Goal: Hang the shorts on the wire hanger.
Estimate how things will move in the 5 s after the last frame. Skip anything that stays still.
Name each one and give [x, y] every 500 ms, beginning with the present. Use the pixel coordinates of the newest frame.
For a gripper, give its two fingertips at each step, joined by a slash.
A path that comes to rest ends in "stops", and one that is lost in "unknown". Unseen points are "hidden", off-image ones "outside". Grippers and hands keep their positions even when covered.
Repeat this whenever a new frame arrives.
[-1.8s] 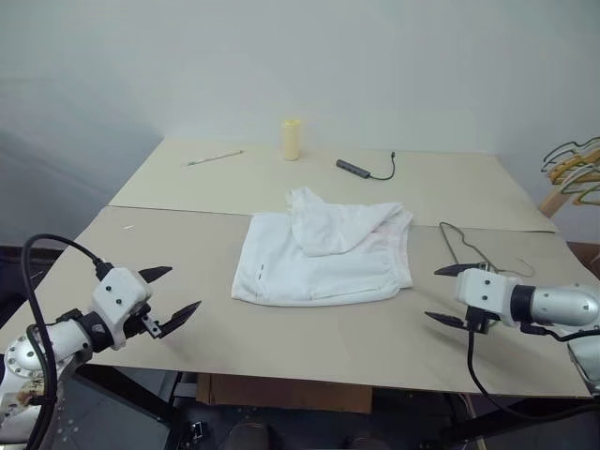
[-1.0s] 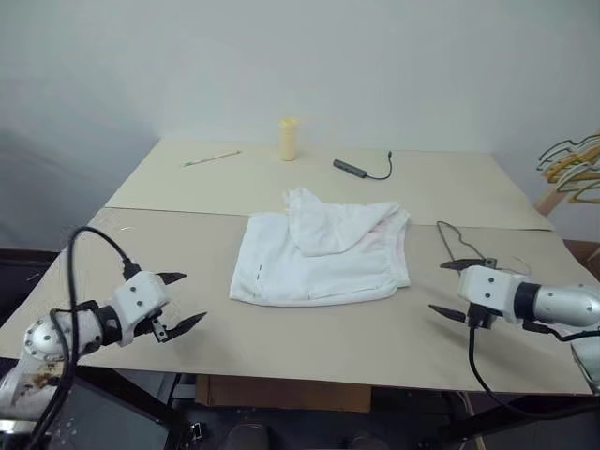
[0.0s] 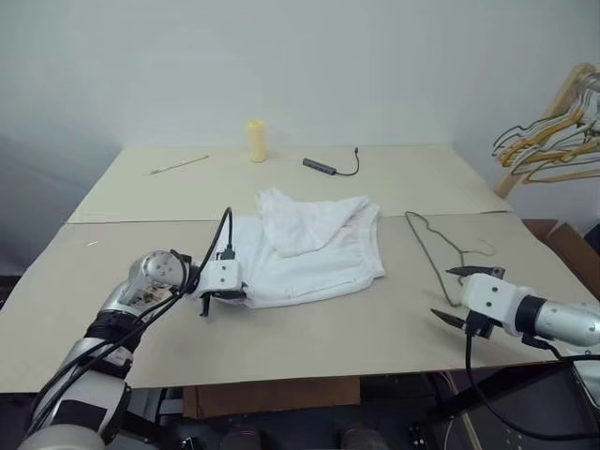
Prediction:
white shorts: [297, 252] [294, 251] [292, 250] [289, 255] [285, 248] [273, 185] [262, 185] [264, 270] [269, 284] stops
green wire hanger: [444, 257] [441, 255] [440, 254] [440, 254] [437, 252] [434, 249] [431, 248] stops
left gripper: [247, 285]/[247, 296] [240, 280]/[238, 288] [236, 277]/[233, 283] [227, 282]/[224, 289] [233, 248]/[232, 255] [223, 170]/[224, 176] [195, 206]/[196, 212] [198, 336]/[197, 344] [200, 327]/[194, 361] [227, 297]/[221, 349] [246, 291]/[243, 344]
right gripper: [444, 271]/[430, 309] [399, 257]/[394, 292] [368, 256]/[370, 281] [366, 269]/[369, 280] [367, 225]/[368, 233] [364, 178]/[363, 184] [362, 213]/[362, 220] [360, 284]/[363, 291] [380, 280]/[382, 302] [404, 245]/[400, 267] [412, 249]/[405, 258]

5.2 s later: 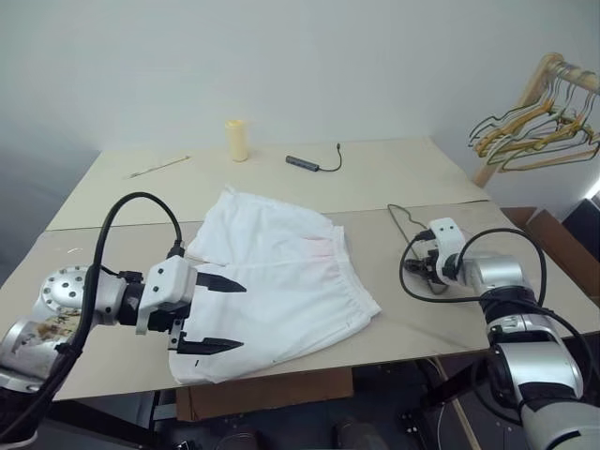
green wire hanger: [427, 247] [427, 244] [391, 214] [335, 186] [311, 171] [307, 163] [303, 155] [304, 156] [305, 158] [341, 169] [412, 278]
left gripper: [247, 291]/[245, 344] [253, 270]/[257, 321] [265, 224]/[273, 259] [287, 188]/[286, 209] [291, 173]/[288, 186] [280, 167]/[279, 176] [270, 161]/[270, 166] [269, 161]/[271, 165] [271, 160]/[273, 165] [262, 233]/[277, 262] [253, 262]/[262, 297]
right gripper: [411, 261]/[405, 265] [415, 257]/[410, 262] [392, 244]/[388, 249] [351, 231]/[349, 235] [335, 231]/[334, 236] [339, 243]/[338, 253] [343, 256]/[342, 269] [335, 261]/[333, 272] [335, 264]/[335, 268] [361, 261]/[361, 265] [438, 332]/[438, 337]

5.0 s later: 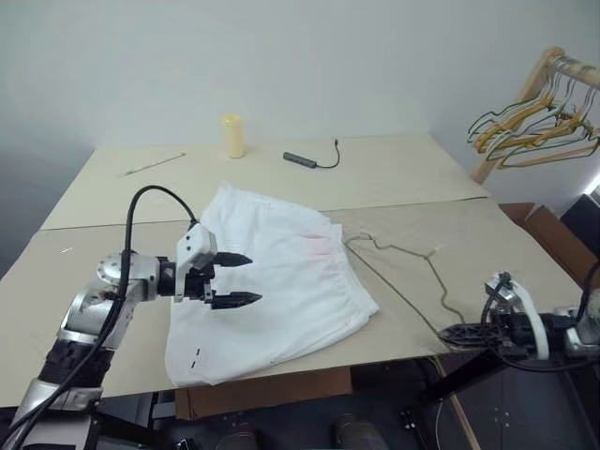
white shorts: [262, 287] [264, 288] [262, 287] [264, 286] [267, 285] [270, 284] [282, 267] [265, 269] [257, 279] stops
green wire hanger: [412, 278] [405, 273] [397, 271] [382, 261] [369, 253] [357, 245] [356, 213] [331, 207] [306, 216] [299, 210] [298, 199]
left gripper: [253, 262]/[262, 297] [255, 262]/[264, 298] [262, 266]/[272, 300] [262, 266]/[273, 300] [261, 266]/[273, 300] [260, 265]/[272, 300] [262, 265]/[276, 300] [232, 113]/[253, 157] [254, 167]/[255, 203] [271, 191]/[268, 217] [265, 187]/[266, 206]
right gripper: [438, 332]/[438, 337] [427, 319]/[427, 323] [419, 319]/[419, 323] [408, 310]/[408, 314] [397, 302]/[397, 306] [387, 294]/[388, 299] [381, 266]/[382, 270] [372, 258]/[373, 262] [359, 253]/[360, 257] [362, 247]/[360, 253] [380, 245]/[369, 257]

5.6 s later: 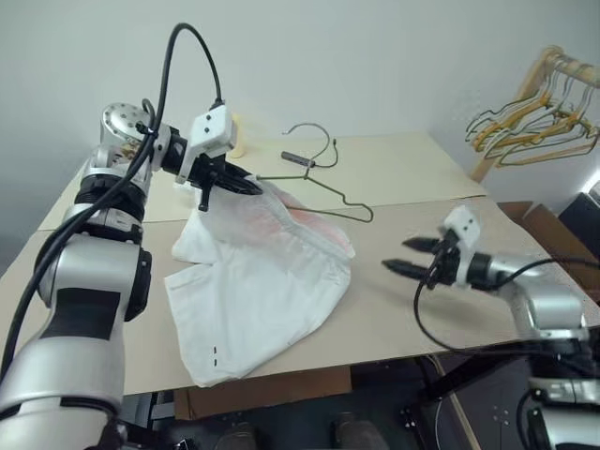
white shorts: [253, 277] [252, 277] [262, 275] [280, 272] [287, 272] [297, 273] [299, 265] [299, 262] [300, 262] [302, 262] [307, 265]
green wire hanger: [296, 187] [295, 183] [292, 186] [291, 190] [293, 195] [290, 208] [292, 203] [295, 199] [299, 198] [303, 198] [307, 197]
left gripper: [259, 183]/[262, 192] [258, 181]/[262, 190] [253, 185]/[257, 194] [249, 189]/[255, 198] [251, 193]/[256, 202] [248, 202]/[253, 211] [253, 197]/[258, 206] [257, 195]/[261, 203] [261, 194]/[265, 202] [265, 193]/[269, 202] [266, 192]/[271, 202]
right gripper: [401, 243]/[381, 262] [347, 267]/[327, 277] [350, 265]/[349, 268] [376, 249]/[375, 253] [381, 241]/[380, 244] [386, 218]/[384, 222] [374, 203]/[370, 211] [363, 203]/[355, 215] [363, 201]/[352, 222] [365, 202]/[354, 223] [367, 210]/[352, 225]

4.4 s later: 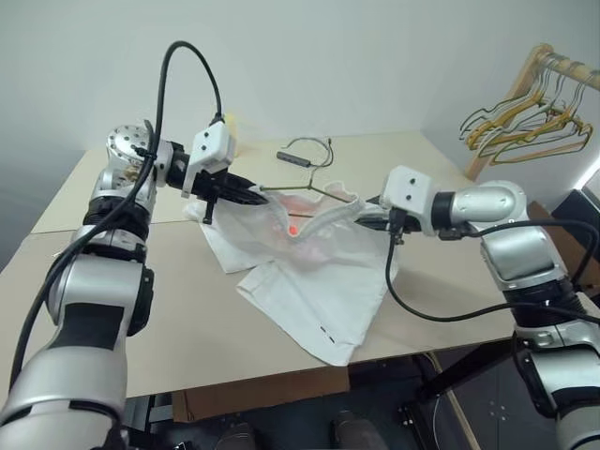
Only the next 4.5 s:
white shorts: [301, 262] [306, 265] [326, 266] [358, 265] [467, 258] [516, 255] [532, 266] stops
green wire hanger: [303, 198] [306, 197] [340, 195] [395, 189] [539, 185] [591, 175] hidden hidden hidden hidden
left gripper: [264, 193]/[269, 202] [266, 192]/[271, 202] [261, 164]/[270, 182] [251, 114]/[268, 149] [238, 103]/[255, 134] [226, 104]/[245, 132] [226, 107]/[244, 136] [237, 125]/[253, 162] [241, 138]/[257, 175] [229, 162]/[247, 196]
right gripper: [365, 201]/[354, 222] [367, 208]/[353, 225] [389, 219]/[380, 228] [427, 229]/[424, 233] [552, 222]/[549, 226] outside outside outside outside [542, 108]/[530, 127]

